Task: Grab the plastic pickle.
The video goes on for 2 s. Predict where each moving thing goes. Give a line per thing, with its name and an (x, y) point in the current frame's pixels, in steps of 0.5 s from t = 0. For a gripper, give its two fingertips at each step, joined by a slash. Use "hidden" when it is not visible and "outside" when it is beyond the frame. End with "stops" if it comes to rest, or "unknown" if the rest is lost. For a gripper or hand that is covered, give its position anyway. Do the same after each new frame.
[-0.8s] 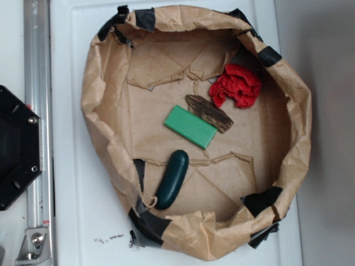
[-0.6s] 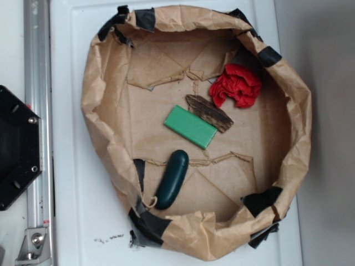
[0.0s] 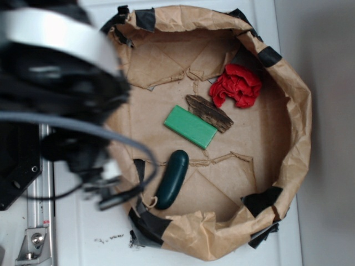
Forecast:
black robot gripper: (47, 119)/(103, 108) (121, 123)/(176, 111) (131, 141)/(181, 135) (140, 159)/(186, 158) (150, 177)/(191, 182)

